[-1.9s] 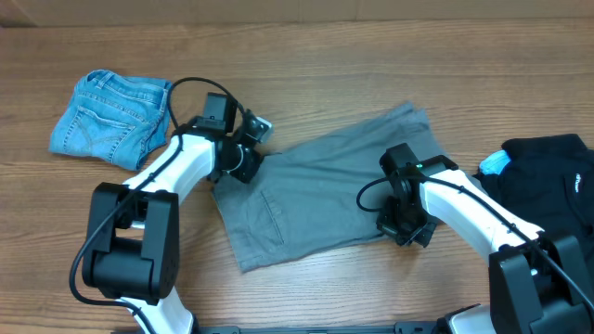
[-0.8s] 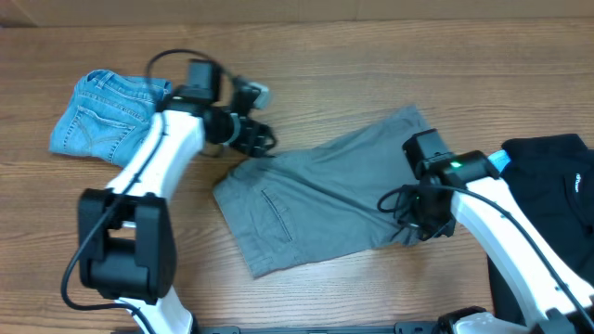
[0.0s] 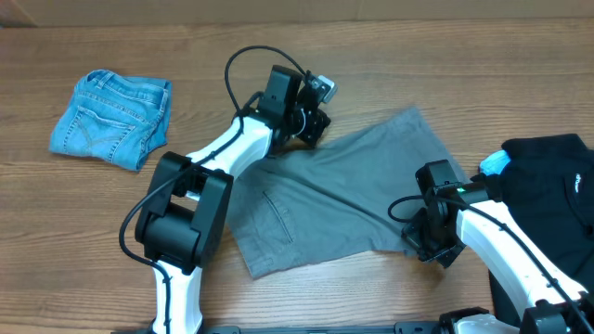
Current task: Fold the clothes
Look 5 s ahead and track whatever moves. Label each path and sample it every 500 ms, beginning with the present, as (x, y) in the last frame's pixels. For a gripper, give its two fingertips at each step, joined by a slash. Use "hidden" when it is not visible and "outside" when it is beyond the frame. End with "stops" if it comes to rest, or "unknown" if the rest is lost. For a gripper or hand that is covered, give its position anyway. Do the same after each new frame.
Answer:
grey shorts: (346, 194) (346, 194) (349, 193) (354, 191) (357, 189) (357, 189) (363, 191) (370, 193) (371, 193) (367, 191) (367, 190)
robot's left gripper: (325, 118)/(328, 120) (258, 104)/(287, 114) (267, 187)/(288, 193) (268, 231)/(289, 236) (269, 231)/(289, 235) (243, 208)/(266, 212) (215, 209)/(235, 212) (228, 207)/(256, 205) (219, 215)/(241, 210) (226, 194)/(237, 192) (202, 169)/(221, 162)
robot's right gripper: (419, 252)/(419, 252) (409, 163)/(432, 177) (398, 110)/(420, 126) (411, 111)/(412, 111) (427, 94)/(449, 109) (441, 149)/(453, 158) (474, 215)/(474, 215) (464, 174)/(473, 184) (463, 174)/(472, 184) (446, 175)/(455, 184) (425, 175)/(439, 186)

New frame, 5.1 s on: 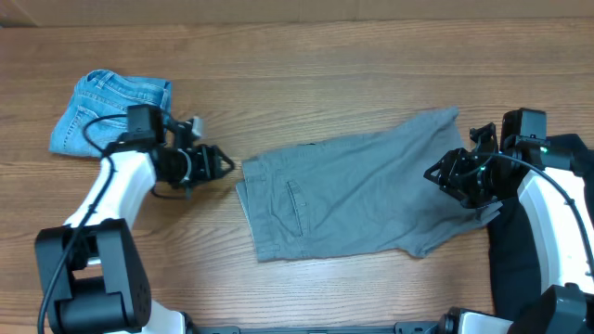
grey shorts: (367, 190) (368, 190) (329, 173) (329, 173) (329, 174) (329, 176) stops
robot's left gripper: (217, 173)/(236, 167) (249, 198)/(257, 196) (210, 140)/(215, 138) (227, 160)/(241, 157) (234, 194)/(248, 192) (233, 194)/(248, 192) (232, 193)/(249, 190) stops
robot's right gripper: (425, 176)/(440, 186) (427, 177)/(442, 187) (427, 175)/(443, 186) (417, 197)/(434, 209) (446, 213)/(459, 224) (435, 225)/(446, 234) (451, 226)/(463, 241) (433, 227)/(438, 235) (455, 233)/(455, 233) (449, 199)/(461, 212) (453, 228)/(453, 228)

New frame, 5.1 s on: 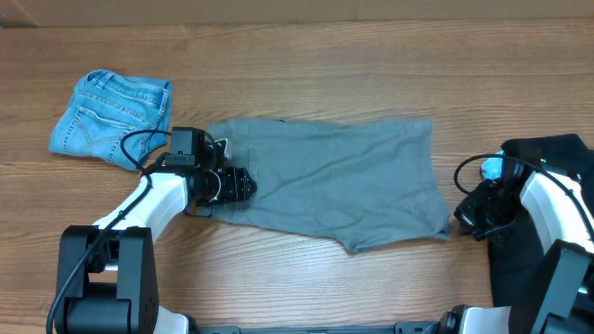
grey shorts: (329, 179) (329, 179) (329, 179) (329, 179) (329, 179) (329, 180) (329, 183) (327, 184) (320, 191) (306, 198) (303, 200)
robot's left gripper: (230, 193)/(253, 188) (230, 193)/(253, 188) (230, 193)/(253, 188) (230, 192)/(254, 187) (230, 192)/(254, 187) (229, 192)/(254, 187) (229, 191)/(255, 186) (232, 190)/(257, 187) (218, 198)/(241, 195) (253, 187)/(274, 190) (268, 221)/(286, 226)
robot's right gripper: (460, 233)/(460, 233) (441, 206)/(454, 217) (443, 225)/(443, 225) (428, 212)/(443, 225) (431, 233)/(440, 241) (432, 224)/(436, 228) (448, 235)/(460, 246) (431, 217)/(434, 220) (447, 238)/(448, 240) (398, 165)/(400, 166) (390, 153)/(390, 153)

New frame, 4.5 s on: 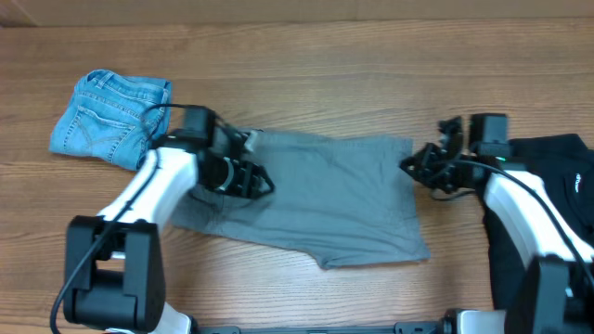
grey shorts: (306, 198) (303, 200) (301, 202) (301, 203) (300, 204) (298, 204) (296, 204) (296, 205) (296, 205) (295, 205) (291, 207)
robot's left gripper: (253, 187)/(274, 190) (268, 221)/(286, 226) (268, 206)/(289, 210) (283, 182)/(294, 184) (267, 149)/(281, 150) (248, 161)/(259, 161) (248, 176)/(259, 176) (219, 149)/(234, 147) (228, 186)/(245, 183) (236, 213)/(251, 208) (212, 192)/(232, 186)
robot's right gripper: (398, 165)/(400, 166) (390, 153)/(390, 153) (393, 157)/(394, 158) (320, 212)/(322, 213) (335, 258)/(335, 258) (320, 200)/(320, 200) (274, 236)/(274, 236) (311, 262)/(311, 262) (336, 179)/(341, 181) (336, 171)/(339, 174) (397, 160)/(401, 164)

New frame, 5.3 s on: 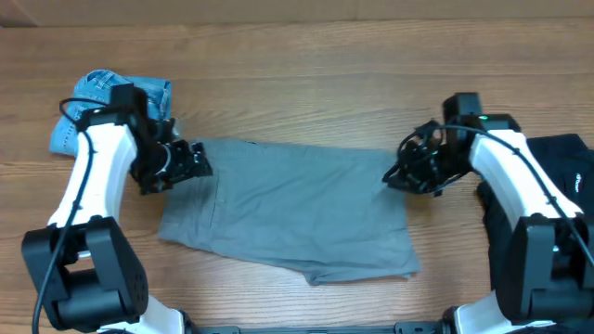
grey shorts: (291, 207) (291, 207) (291, 207) (291, 210) (254, 205) (276, 217) (287, 223) (289, 222) (288, 220) (288, 218) (320, 201)
robot's left gripper: (174, 186)/(211, 172) (149, 209)/(182, 187) (183, 189)/(196, 179) (202, 199)/(202, 198) (172, 154)/(172, 154) (277, 190)/(278, 190) (301, 210)/(304, 210) (315, 219)/(329, 219) (231, 173)/(268, 171) (222, 174)/(259, 173) (238, 200)/(273, 199)
robot's right gripper: (383, 181)/(388, 184) (374, 199)/(381, 203) (375, 197)/(381, 201) (376, 199)/(380, 201) (400, 184)/(403, 187) (415, 185)/(418, 187) (412, 190)/(415, 193) (404, 199)/(407, 202) (340, 201)/(352, 205) (345, 203)/(345, 203) (394, 170)/(411, 175)

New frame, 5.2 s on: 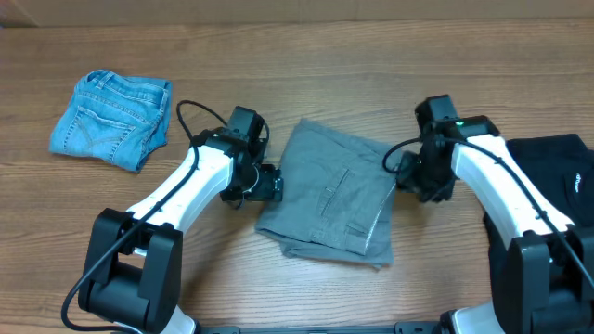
grey shorts: (332, 195) (332, 195) (338, 197) (346, 199) (348, 200) (350, 202) (352, 204) (352, 204) (355, 205) (363, 209) (373, 213)
robot's left gripper: (247, 195)/(281, 195) (263, 198)/(289, 201) (263, 204)/(291, 209) (291, 196)/(295, 197) (264, 194)/(299, 195) (278, 200)/(310, 197) (287, 186)/(303, 187) (286, 155)/(307, 162) (291, 190)/(317, 188) (324, 206)/(336, 206) (313, 206)/(333, 199)
robot's right gripper: (399, 189)/(415, 195) (358, 240)/(366, 243) (401, 238)/(407, 241) (374, 198)/(375, 198) (375, 233)/(375, 233) (376, 233)/(376, 233) (379, 217)/(380, 217) (357, 237)/(360, 239) (359, 215)/(369, 222) (371, 198)/(383, 206) (367, 216)/(367, 217)

